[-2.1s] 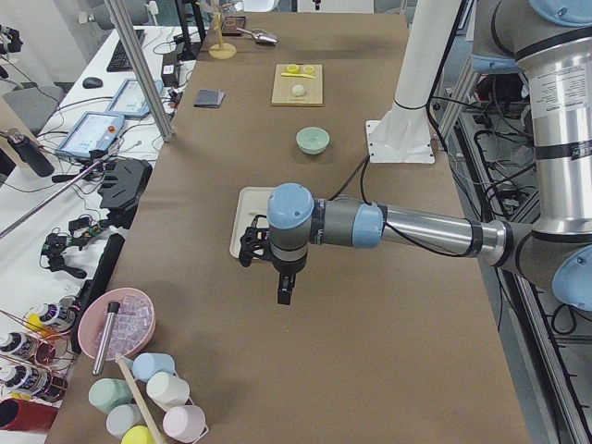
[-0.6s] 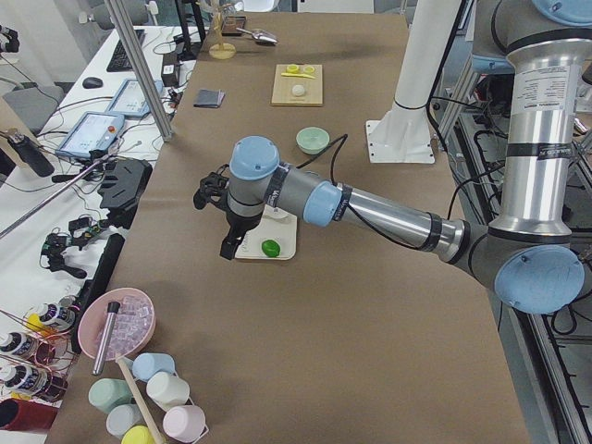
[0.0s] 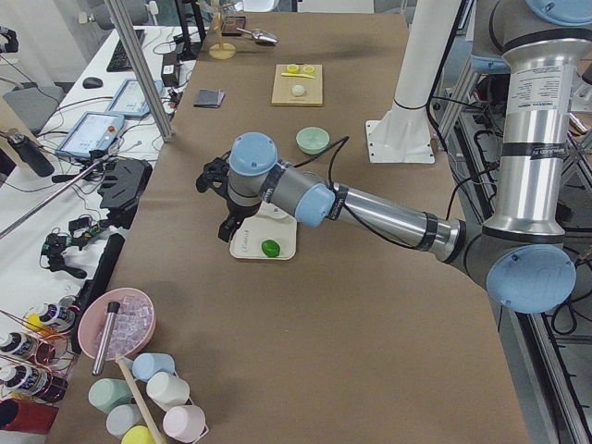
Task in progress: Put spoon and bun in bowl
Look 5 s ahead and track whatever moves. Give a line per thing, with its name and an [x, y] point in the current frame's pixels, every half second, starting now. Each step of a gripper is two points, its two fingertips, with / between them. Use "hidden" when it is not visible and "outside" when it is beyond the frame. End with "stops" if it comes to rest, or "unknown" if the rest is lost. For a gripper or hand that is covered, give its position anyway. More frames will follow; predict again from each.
white spoon: [271, 215] [271, 215] [271, 215] [271, 215] [271, 215] [271, 215] [271, 215] [271, 214] [271, 214] [274, 191] [277, 165]
robot's left gripper: [229, 238]/[248, 212] [244, 221]/[257, 196] [252, 208]/[260, 186] [254, 212]/[261, 193] [258, 217]/[265, 202] [261, 214]/[264, 208] [261, 216]/[264, 209] [261, 216]/[264, 209] [262, 215]/[264, 209] [263, 207]/[263, 205] [265, 173]/[266, 172]
robot's right gripper: [300, 2]/outside [293, 13]/[293, 5] [287, 31]/[289, 23] [287, 47]/[289, 38] [288, 53]/[291, 43] stops

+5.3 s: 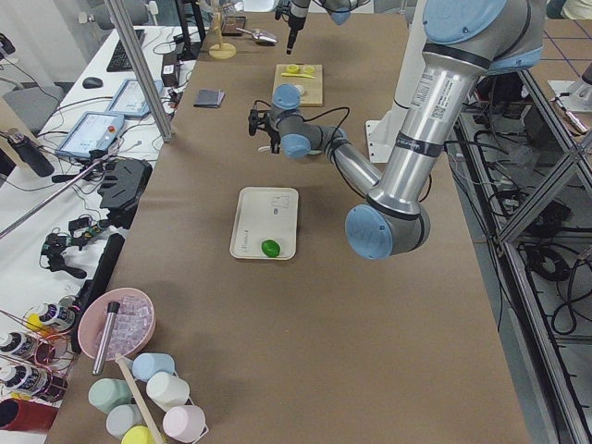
white spoon: [279, 150] [299, 145] [311, 143] [309, 143] [307, 143] [304, 143] hidden hidden hidden hidden hidden
robot's left gripper: [273, 150]/[273, 148] [298, 142]/[298, 141] [309, 139]/[309, 137] [309, 138]/[309, 135] [304, 142]/[305, 128] [287, 149]/[289, 130] [261, 179]/[270, 161] [256, 192]/[266, 174] stops
robot's right gripper: [289, 54]/[292, 44] [289, 56]/[292, 46] [290, 57]/[293, 47] [290, 57]/[293, 47] [289, 58]/[293, 48] [291, 65]/[294, 55] [297, 82]/[301, 71] [302, 91]/[304, 81] [301, 92]/[302, 85] [301, 91]/[301, 90] [298, 93]/[298, 92]

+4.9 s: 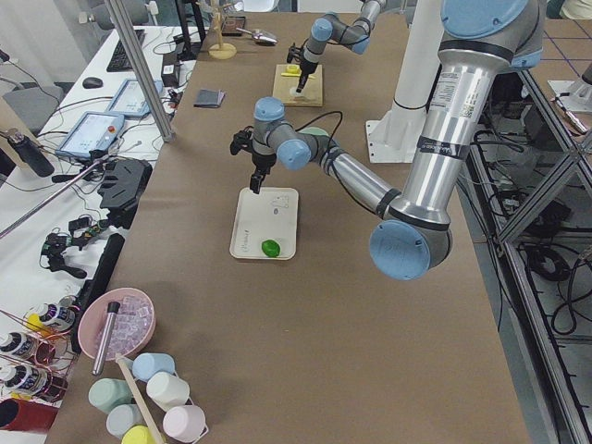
white bun: [296, 91] [302, 102] [306, 113] [310, 126] [313, 135] [315, 138] stops
robot's left gripper: [256, 193]/[266, 175] [256, 193]/[267, 175] [257, 193]/[267, 175] [257, 194]/[267, 176] [256, 197]/[266, 179] [257, 223]/[266, 205] [251, 251]/[263, 231] [240, 287]/[255, 262] [243, 298]/[257, 270] [239, 283]/[255, 257] [247, 292]/[261, 265]
robot's right gripper: [299, 92]/[299, 91] [300, 99]/[300, 98] [311, 117]/[312, 116] [315, 131]/[316, 130] [305, 130]/[310, 120] [275, 103]/[281, 91] [263, 67]/[265, 55] [280, 30]/[278, 20] [303, 9]/outside [315, 7]/outside [316, 7]/outside

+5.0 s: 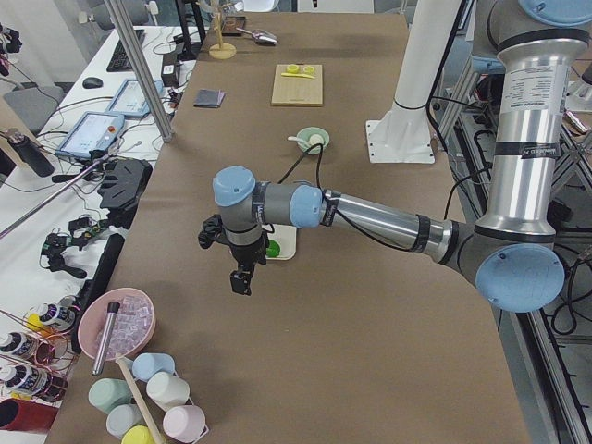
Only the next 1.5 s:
robot's left gripper: [247, 293]/[262, 265] [254, 300]/[268, 272] stops

